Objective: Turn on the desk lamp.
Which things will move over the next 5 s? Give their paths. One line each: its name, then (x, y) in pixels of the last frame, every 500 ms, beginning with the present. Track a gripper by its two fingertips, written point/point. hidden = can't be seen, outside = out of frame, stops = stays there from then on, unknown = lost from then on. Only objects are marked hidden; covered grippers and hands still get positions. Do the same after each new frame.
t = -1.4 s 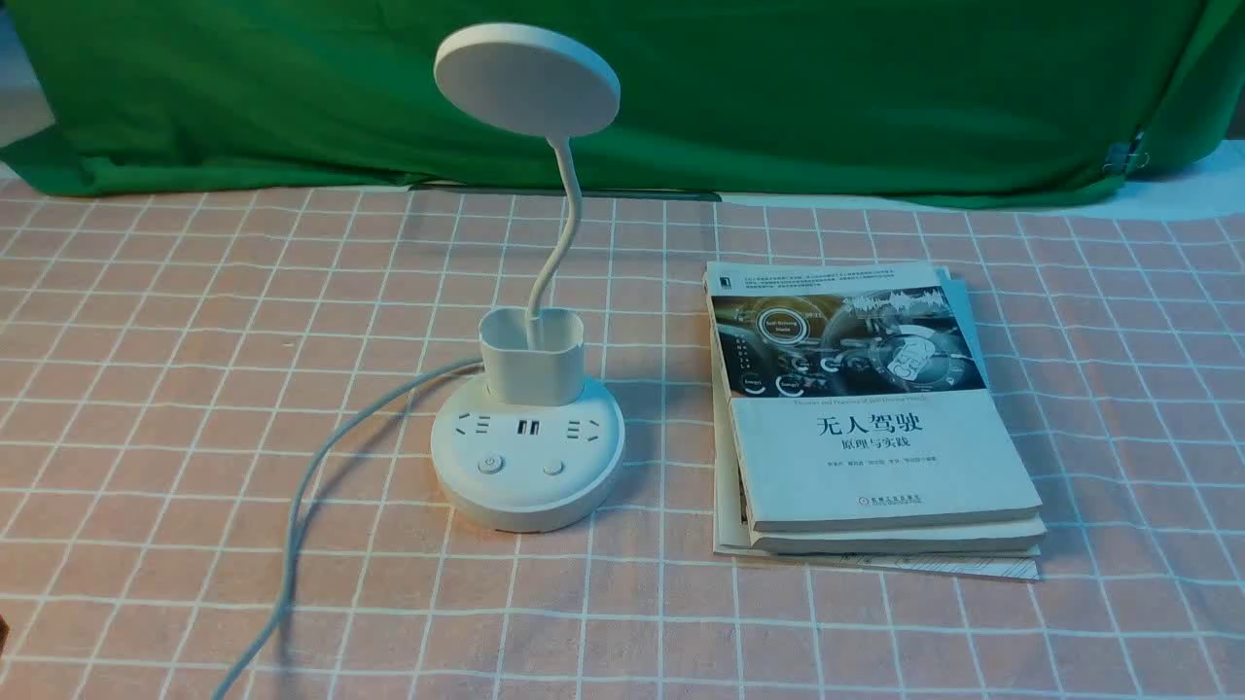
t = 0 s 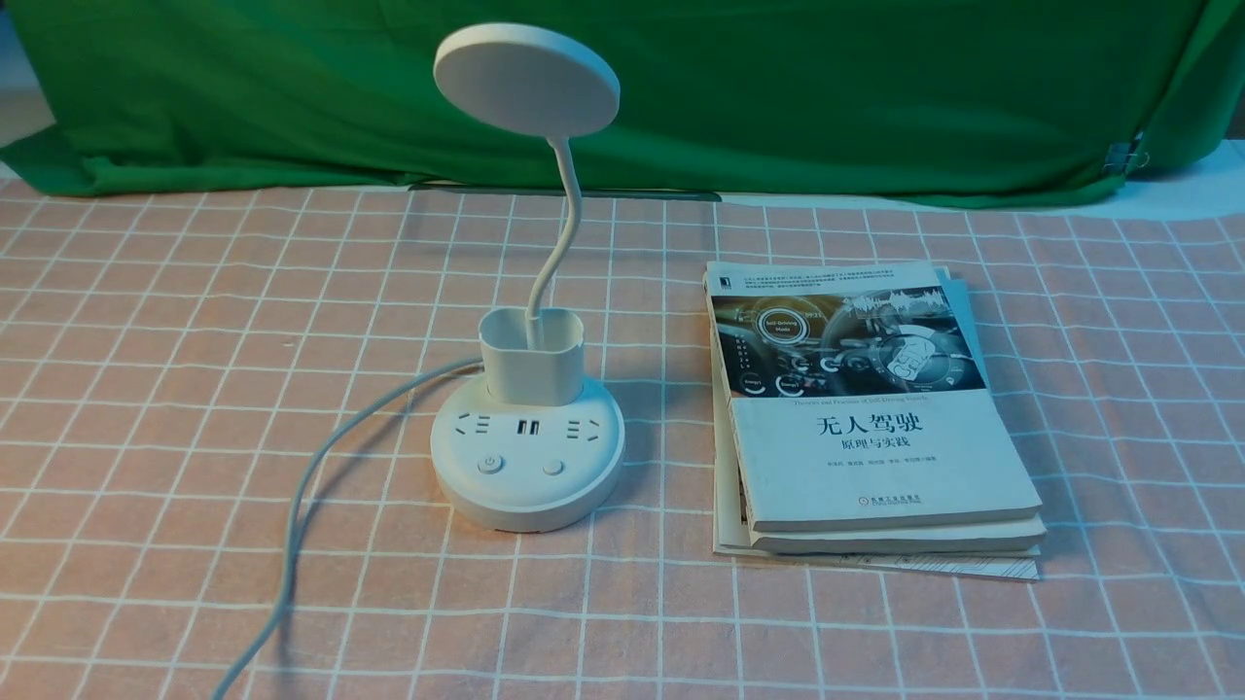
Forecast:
robot's left gripper: outside outside (257, 459)/(261, 459) (549, 464)/(552, 465) (581, 470)/(584, 471) (578, 483)/(580, 484) (549, 430)/(552, 431) (427, 417)/(431, 418) (307, 319)/(310, 321) outside outside

